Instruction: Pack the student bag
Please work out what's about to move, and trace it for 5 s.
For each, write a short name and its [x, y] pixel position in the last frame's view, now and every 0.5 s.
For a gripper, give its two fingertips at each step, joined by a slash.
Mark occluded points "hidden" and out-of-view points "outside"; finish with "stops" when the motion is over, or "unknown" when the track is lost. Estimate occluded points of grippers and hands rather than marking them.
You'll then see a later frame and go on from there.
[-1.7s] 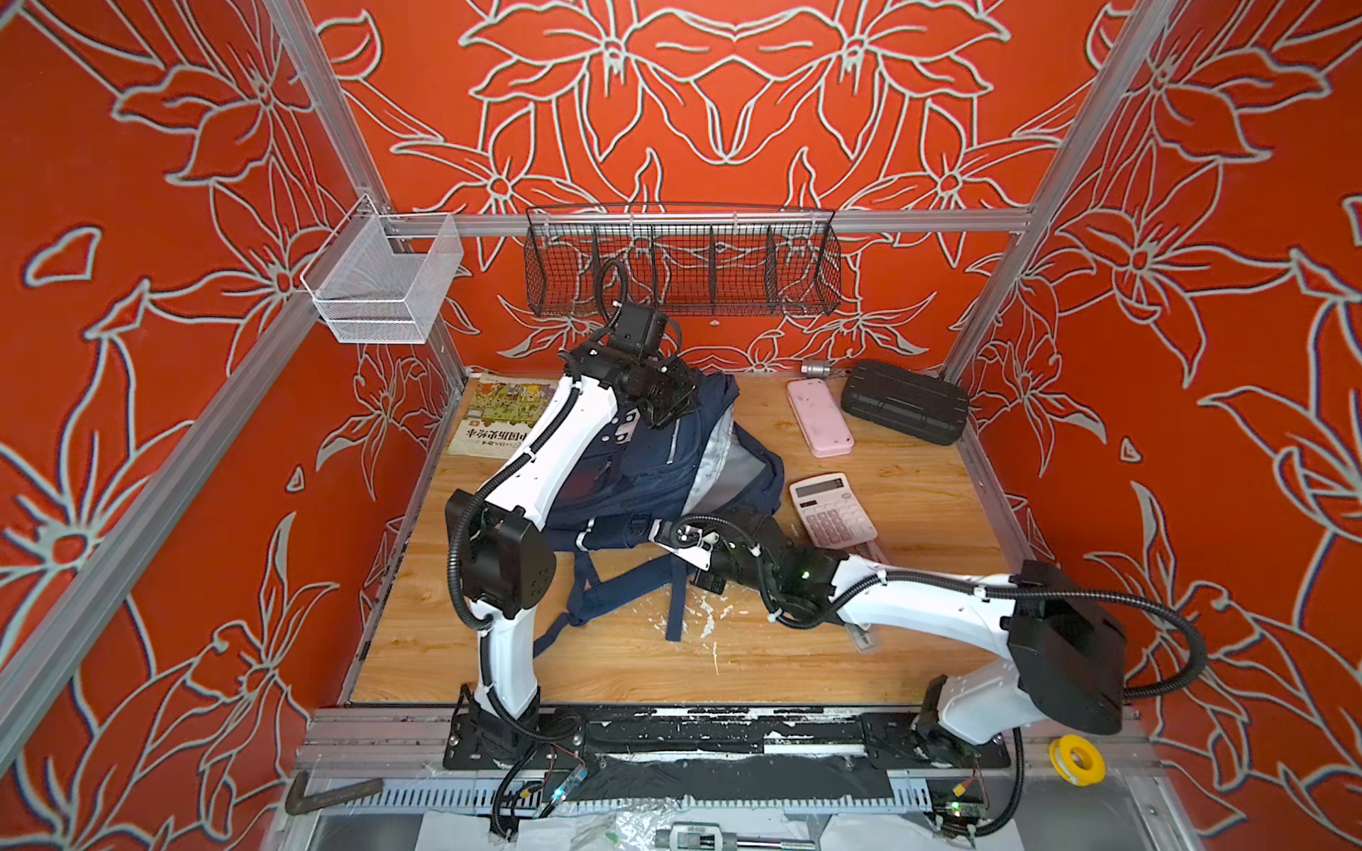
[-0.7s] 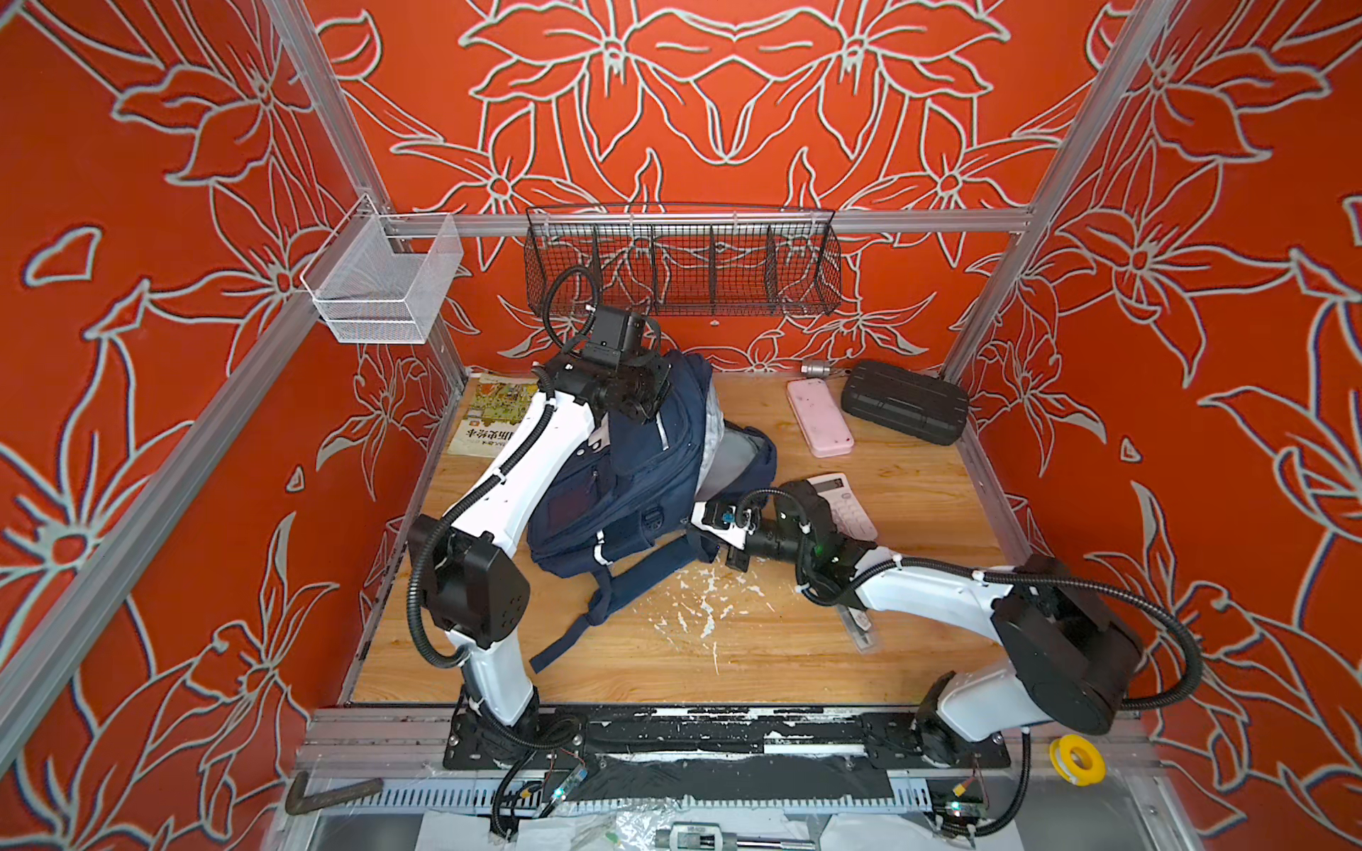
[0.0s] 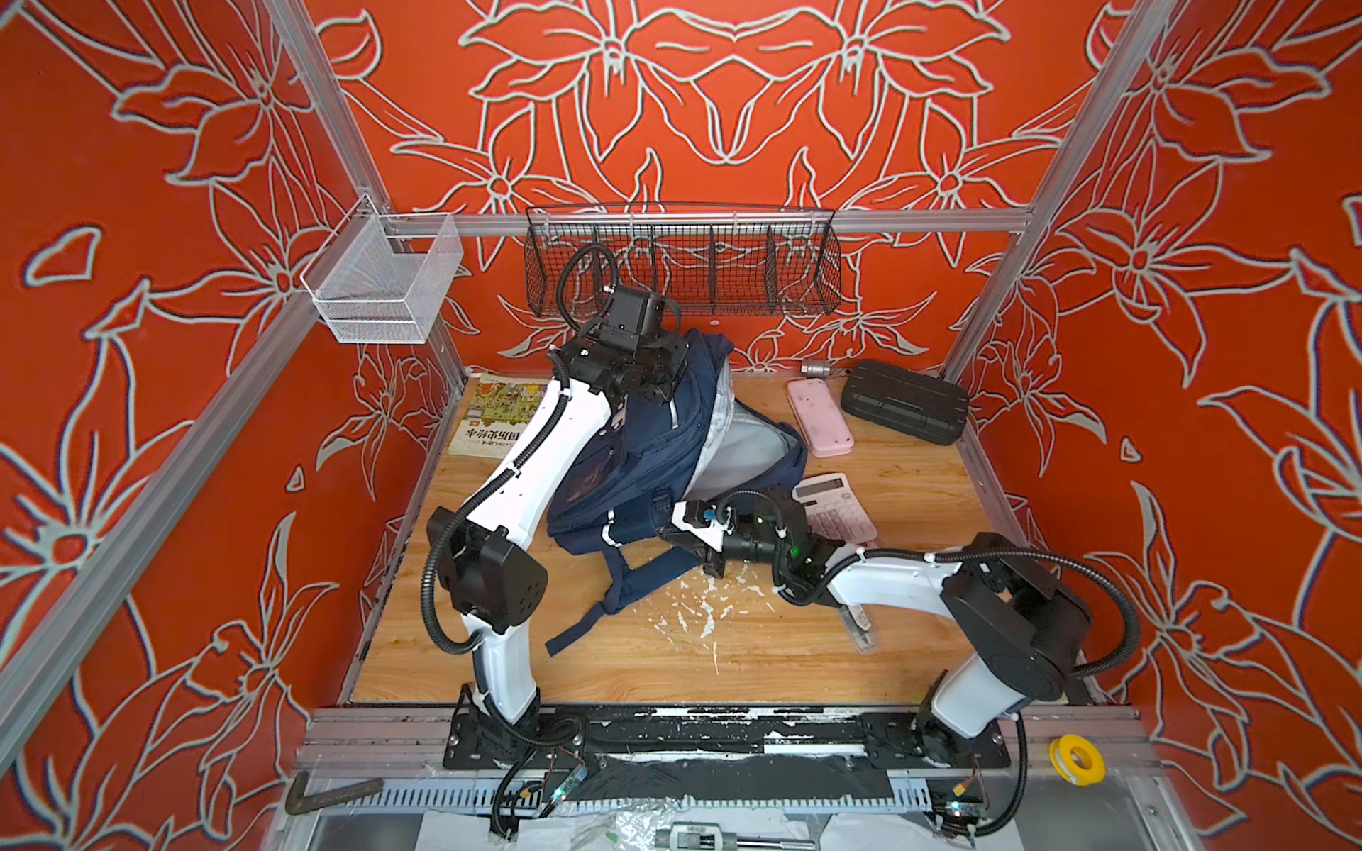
navy blue backpack: [664, 451] [638, 473] [628, 509] [632, 533] stops
left gripper: [681, 368]/[675, 379] [648, 390]/[641, 399] [648, 428]/[641, 437] [662, 451]/[654, 463] [624, 412]/[608, 430] [589, 405]/[574, 420] [575, 420]/[561, 433] [555, 432]/[542, 443] [553, 432]/[540, 443] [555, 427]/[544, 441] [548, 419]/[534, 450]
right gripper: [668, 534]/[670, 543] [679, 536]/[685, 547] [728, 476]/[725, 514] [747, 441]/[764, 474] [706, 405]/[723, 433] [638, 423]/[650, 442] [656, 443]/[666, 458] stops

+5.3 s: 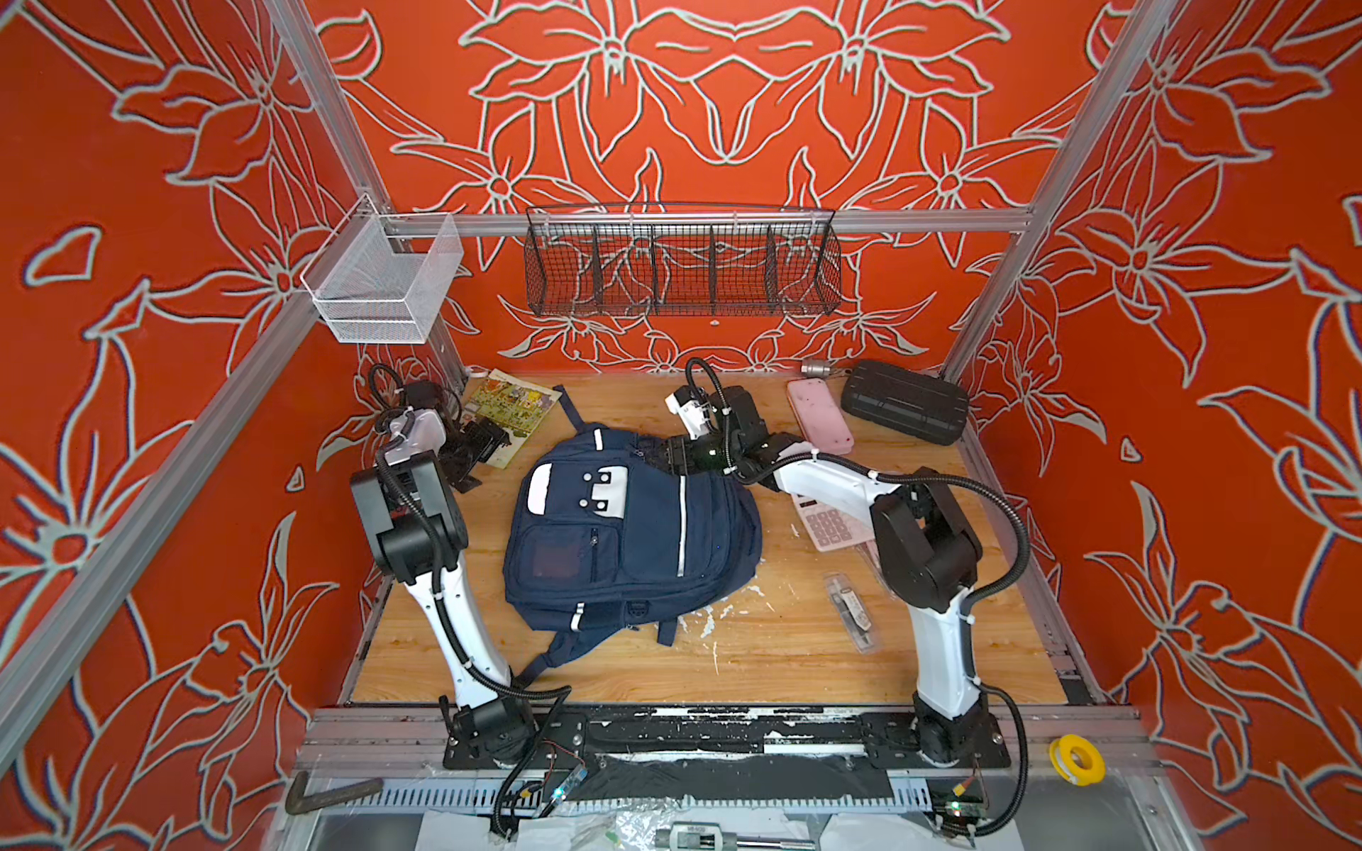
navy blue backpack: [630, 530] [630, 530] [630, 530] [630, 530] [630, 530] [630, 530] [642, 540] [643, 540] [666, 534] stops
illustrated picture book: [504, 415] [504, 415] [507, 411] [507, 411] [508, 415] [511, 427] [521, 440] [519, 438] [519, 438] [527, 435] [538, 431]
left gripper: [509, 436]/[475, 485] [504, 430]/[477, 485] [505, 415]/[484, 464] [515, 396]/[488, 434] [531, 398]/[502, 433] [568, 418]/[534, 456] [552, 397]/[514, 440] [515, 408]/[485, 450] [508, 420]/[478, 456] [508, 420]/[481, 456] [520, 420]/[494, 455]
right gripper: [653, 449]/[662, 460] [653, 449]/[662, 460] [652, 449]/[661, 460] [650, 449]/[658, 460] [650, 450]/[658, 461] [651, 455]/[660, 466] [645, 457]/[654, 468] [661, 503]/[673, 512] [698, 510]/[711, 518] [702, 504]/[715, 513] [640, 458]/[653, 472]

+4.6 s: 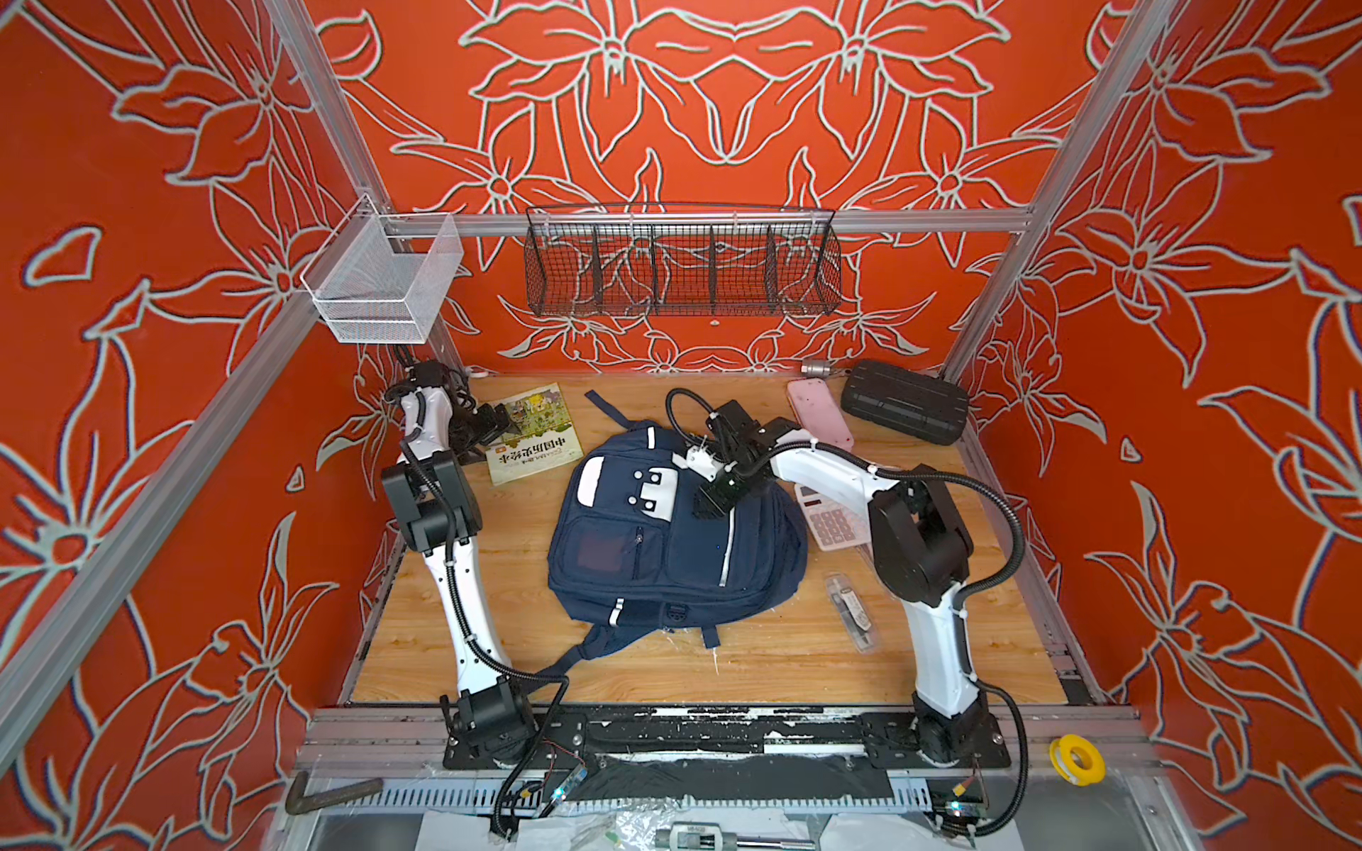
navy blue backpack: [675, 532] [675, 532] [675, 532] [678, 541] [679, 543] [681, 543] [684, 544] [688, 544] [689, 545] [689, 545] [695, 554]
illustrated picture book: [530, 434] [541, 430] [560, 421] [572, 418] [573, 417] [581, 417] [595, 417] [609, 417] [611, 417] [617, 417] [630, 420]
left gripper: [509, 419]/[483, 455] [525, 421]/[497, 455] [543, 418]/[517, 452] [571, 420]/[544, 451] [573, 400]/[543, 433] [575, 390]/[542, 423] [582, 392]/[547, 423] [589, 393]/[553, 423] [568, 398]/[534, 430] [589, 406]/[558, 438] [607, 414]/[581, 442]
right gripper: [700, 502]/[713, 511] [619, 442]/[631, 457] [611, 442]/[624, 455] [621, 450]/[634, 463] [622, 451]/[635, 464] [632, 443]/[644, 457] [650, 429]/[660, 446] [668, 416]/[677, 434] [664, 417]/[675, 434] [664, 415]/[675, 434] [676, 423]/[687, 440]

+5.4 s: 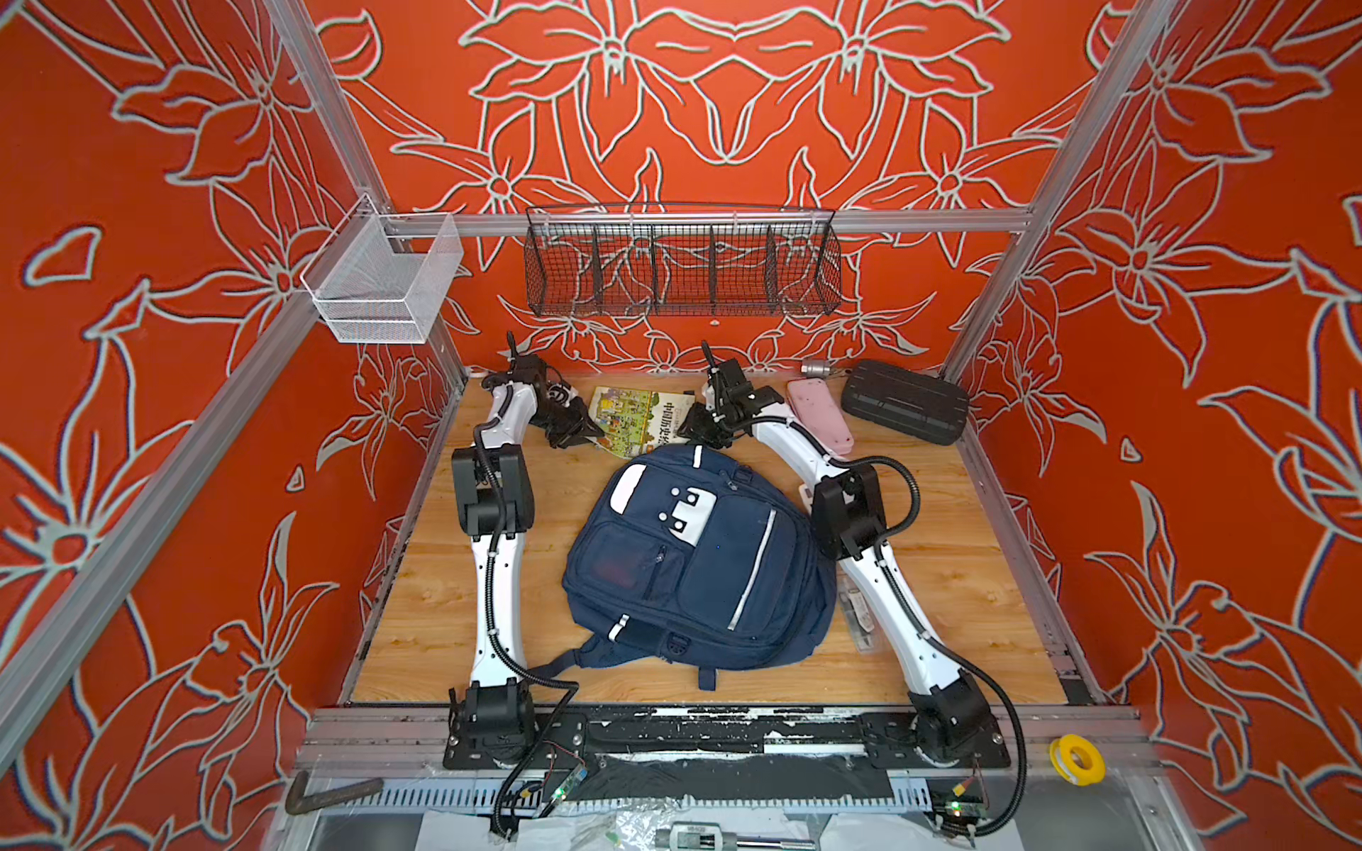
illustrated picture book: [641, 421] [641, 406] [626, 387] [627, 368] [643, 366] [673, 357] [683, 362] [688, 363] [709, 359] [751, 356] [794, 389]
left gripper: [600, 428]/[592, 440] [598, 404]/[592, 415] [604, 391]/[596, 401] [614, 377]/[606, 387] [634, 379]/[626, 391] [643, 374]/[632, 396] [643, 377]/[626, 417] [653, 370]/[639, 394] [680, 358]/[667, 372] [728, 348]/[715, 360] [770, 374]/[760, 385]
right gripper: [683, 423]/[694, 440] [681, 406]/[687, 423] [649, 416]/[662, 436] [644, 405]/[656, 435] [658, 377]/[658, 411] [687, 381]/[692, 406] [696, 379]/[702, 400] [700, 381]/[708, 403] [738, 379]/[743, 404] [815, 375]/[813, 402] [838, 389]/[836, 400]

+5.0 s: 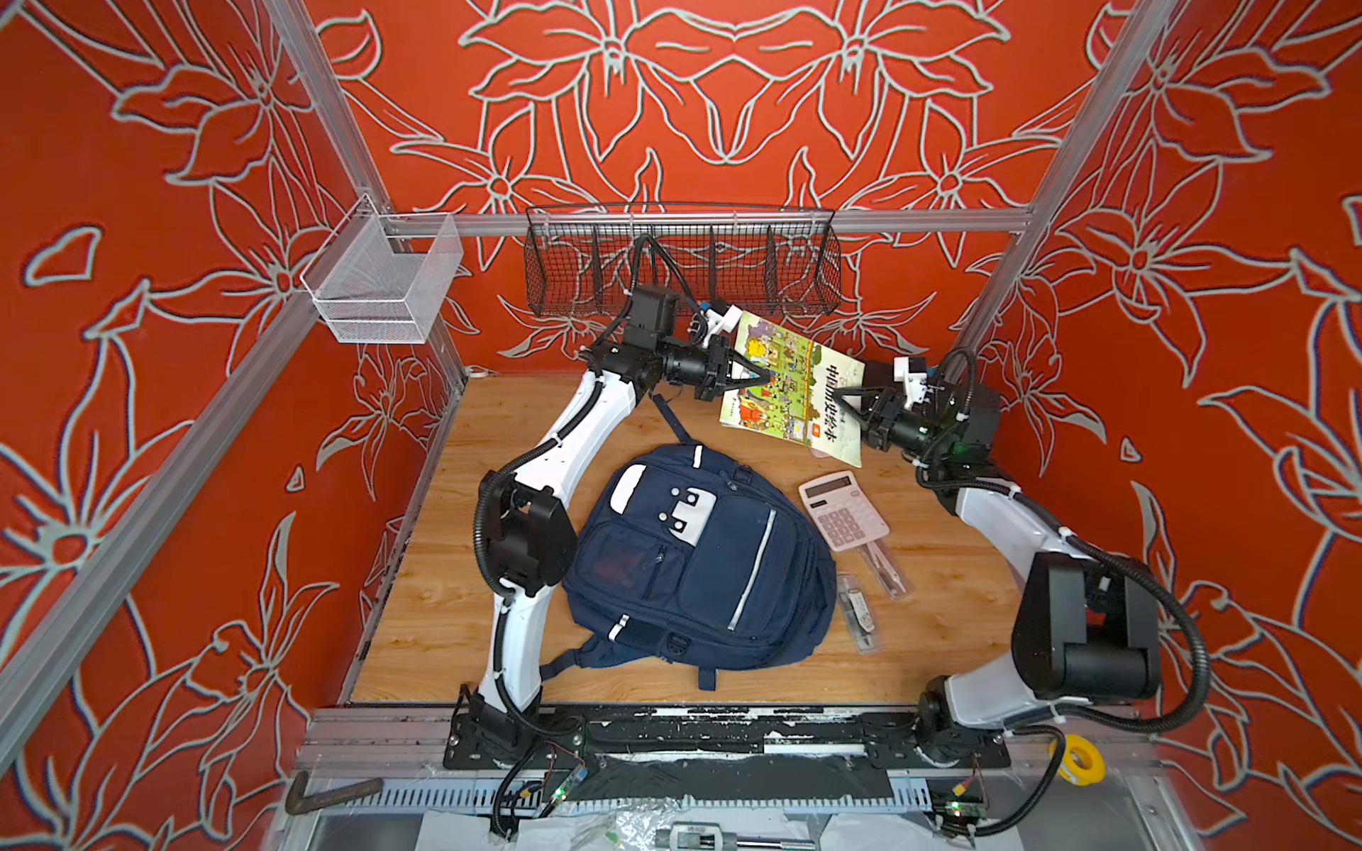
navy blue backpack: [698, 560] [698, 560] [698, 560] [686, 546] [657, 513] [675, 496] stops
illustrated picture book: [794, 389] [832, 395] [886, 418] [879, 448] [836, 473] [751, 491] hidden hidden hidden hidden hidden
left gripper: [770, 374]/[760, 385] [772, 419]/[760, 431] [779, 516]/[765, 529] [767, 543]/[753, 552] [706, 465]/[694, 474] [698, 432]/[687, 443] [709, 430]/[698, 440] [702, 430]/[683, 445] [643, 562]/[621, 577] [668, 584]/[649, 597] [670, 572]/[655, 585]
right gripper: [838, 389]/[836, 400] [883, 388]/[881, 398] [934, 408]/[932, 416] [924, 434]/[922, 442] [881, 454]/[881, 462] [790, 464]/[790, 472] [760, 472]/[760, 485] [813, 425]/[838, 457] [807, 449]/[830, 472] [790, 478]/[803, 503] [766, 523]/[782, 548]

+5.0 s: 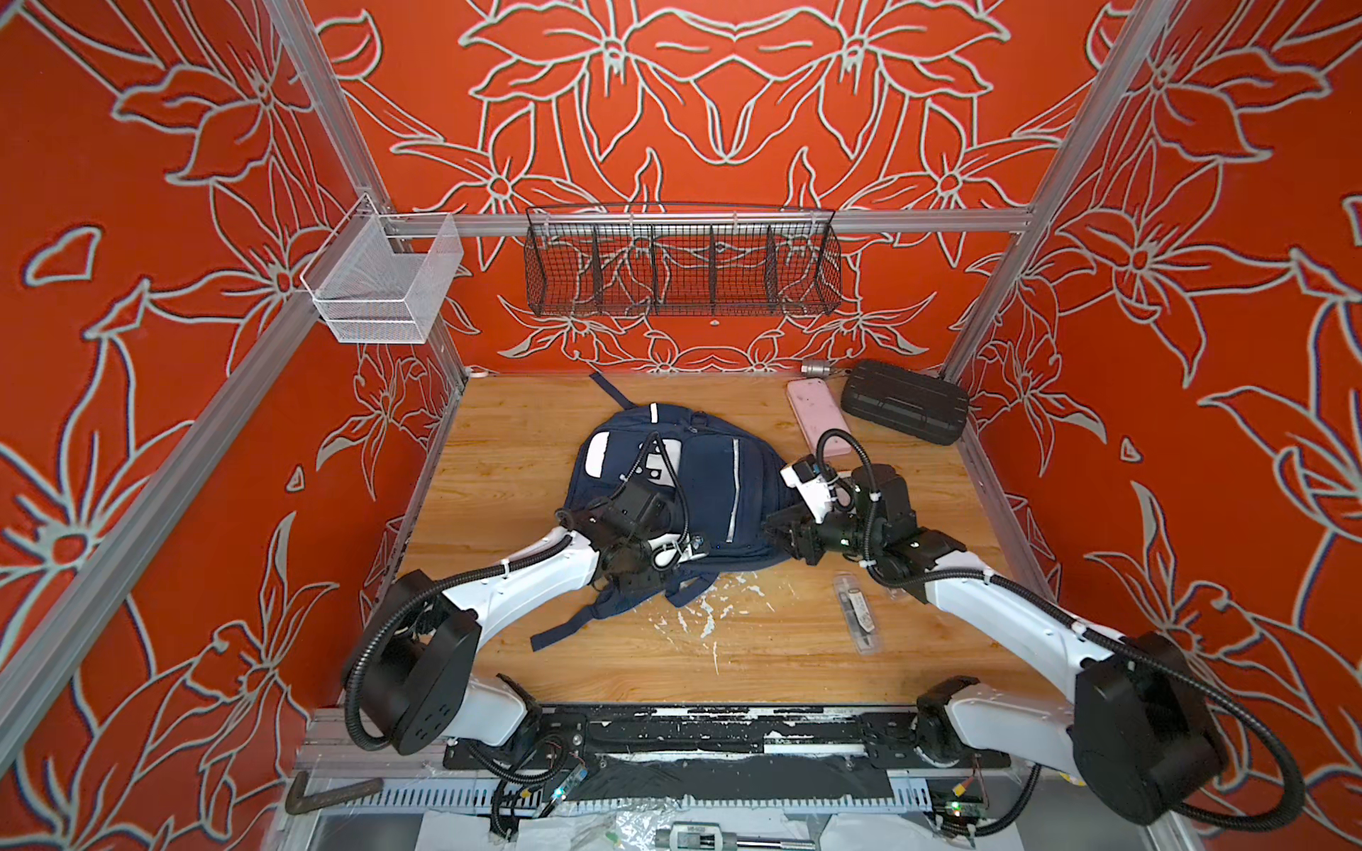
navy blue backpack: [681, 496] [694, 491] [703, 489] [706, 490] [705, 491] [701, 491] [673, 487] [680, 466] [692, 453] stops
left gripper: [668, 574]/[653, 587] [691, 538]/[677, 549] [711, 523]/[698, 534] [719, 522]/[706, 532] [718, 523]/[705, 533] [710, 525]/[697, 536] [656, 536]/[642, 548] [641, 497]/[630, 514] [669, 488]/[658, 514] [678, 502]/[667, 528] [656, 494]/[647, 517]
right gripper: [768, 521]/[785, 547] [728, 544]/[736, 561] [726, 540]/[732, 552] [737, 530]/[743, 542] [742, 528]/[749, 541] [749, 523]/[756, 538] [767, 503]/[774, 517] [752, 505]/[758, 517] [736, 511]/[743, 523] [746, 503]/[753, 517] [766, 487]/[773, 504]

